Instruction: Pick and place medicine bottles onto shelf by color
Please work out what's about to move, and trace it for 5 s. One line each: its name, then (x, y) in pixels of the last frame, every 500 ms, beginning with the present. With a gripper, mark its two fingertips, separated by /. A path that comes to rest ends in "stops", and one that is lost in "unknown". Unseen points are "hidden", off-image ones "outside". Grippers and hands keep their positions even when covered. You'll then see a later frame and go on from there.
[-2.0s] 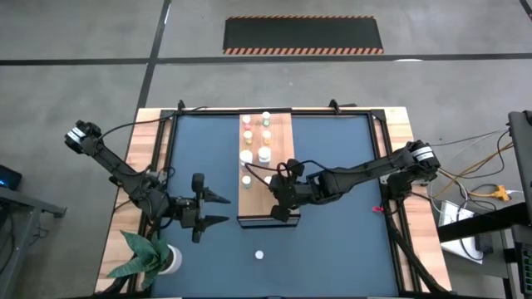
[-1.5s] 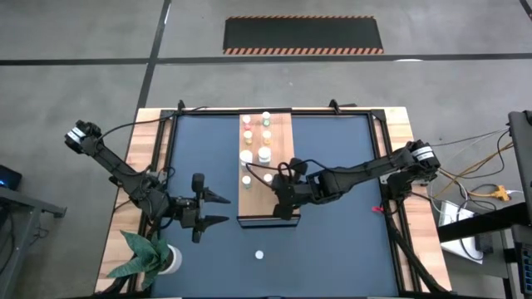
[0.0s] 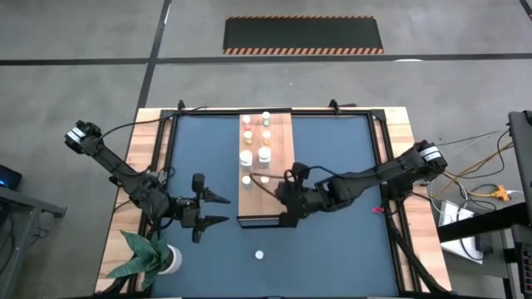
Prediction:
pink bottle with white cap: hidden hidden hidden hidden hidden hidden hidden hidden (205, 226) (207, 228) (212, 238)
robot's left gripper: (230, 203)/(229, 217) (230, 202)/(229, 217) (230, 207)/(228, 223) (230, 210)/(227, 225) (193, 204)/(198, 212) (188, 207)/(195, 214) (188, 209)/(194, 217) (189, 215)/(192, 219) (199, 226)/(201, 230) (204, 230)/(205, 235) (207, 236)/(207, 241)
robot's right gripper: (276, 191)/(276, 191) (280, 223)/(280, 223) (279, 238)/(279, 238) (280, 237)/(280, 237) stops

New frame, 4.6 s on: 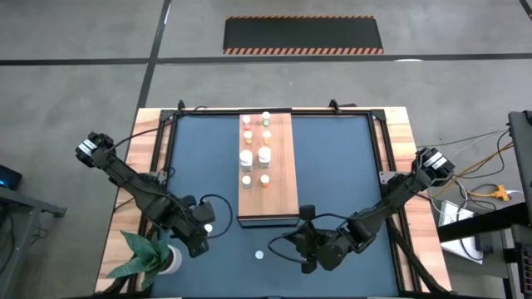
pink bottle with white cap: (208, 228) (213, 240) (232, 233) (250, 213) (256, 207) (260, 205) stops
robot's left gripper: (204, 230)/(205, 235) (209, 239)/(209, 244) (231, 232)/(230, 239) (248, 207)/(247, 213) (252, 204)/(252, 209) (252, 204)/(252, 209) (258, 198)/(259, 209) (257, 198)/(258, 211) stops

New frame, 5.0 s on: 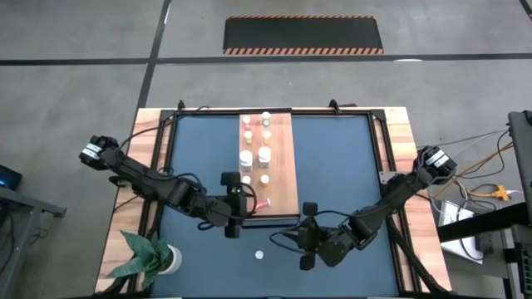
robot's right gripper: (282, 232)/(282, 230) (281, 230)/(283, 219) (281, 231)/(283, 218) (281, 231)/(283, 218) (281, 231)/(283, 218) (281, 231)/(283, 218) (281, 231)/(283, 218) (281, 231)/(283, 218) (282, 231)/(283, 218) (282, 231)/(283, 218) (280, 217)/(285, 205)

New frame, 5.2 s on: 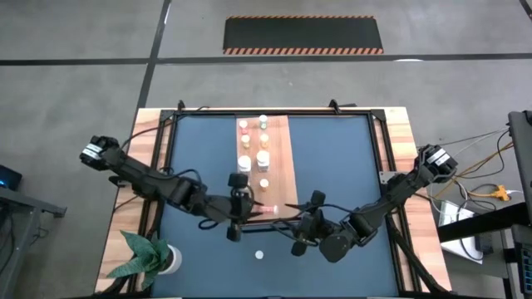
robot's left gripper: (262, 206)/(262, 212) (265, 213)/(264, 218) (265, 213)/(264, 219) (262, 209)/(260, 220) (249, 205)/(247, 216) (243, 197)/(242, 209) (238, 195)/(237, 206) stops
robot's right gripper: (280, 216)/(285, 204) (274, 224)/(278, 211) (274, 222)/(276, 215) (274, 222)/(276, 215) (274, 216)/(275, 209) (278, 206)/(279, 200) (278, 204)/(280, 198) (276, 208)/(279, 197) (290, 199)/(292, 190) (283, 203)/(283, 203) (273, 207)/(273, 207)

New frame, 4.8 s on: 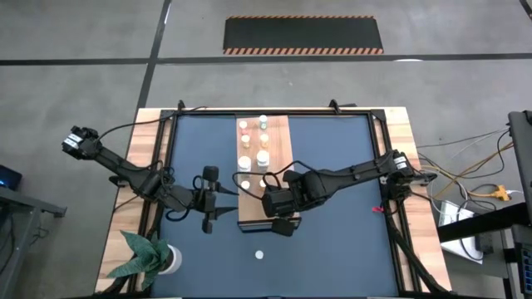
robot's left gripper: (239, 195)/(238, 207) (239, 195)/(238, 207) (239, 195)/(238, 207) (239, 196)/(238, 207) (239, 196)/(238, 207) (239, 196)/(237, 207) (237, 196)/(235, 207) (236, 196)/(234, 207) (235, 201)/(234, 213) (236, 213)/(235, 225) (235, 212)/(233, 224)
robot's right gripper: (278, 206)/(278, 206) (265, 207)/(265, 207) (258, 206)/(258, 206) (257, 200)/(257, 200) (253, 203)/(253, 203) (260, 202)/(260, 202) (268, 194)/(268, 194) (280, 208)/(280, 208) (291, 246)/(291, 246) (275, 270)/(274, 266) (272, 279)/(273, 263)

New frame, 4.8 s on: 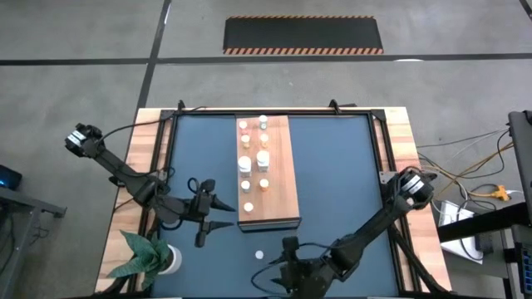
small white-capped bottle: (259, 255) (259, 255) (259, 255) (259, 255) (259, 255) (261, 257) (265, 260) (268, 264) (271, 250) (275, 225) (277, 204)
robot's left gripper: (235, 212)/(233, 224) (235, 212)/(233, 224) (235, 212)/(233, 224) (235, 212)/(233, 224) (235, 212)/(233, 224) (235, 212)/(233, 224) (235, 212)/(234, 223) (235, 211)/(234, 223) (235, 210)/(234, 222) (240, 203)/(239, 216) (249, 202)/(249, 214)
robot's right gripper: (271, 279)/(269, 265) (268, 278)/(271, 263) (260, 266)/(265, 253) (257, 261)/(263, 248) (256, 257)/(262, 246) (257, 255)/(259, 250) (258, 261)/(260, 256) (262, 282)/(263, 275) (267, 235)/(268, 229) (263, 216)/(263, 210) (277, 207)/(276, 201)

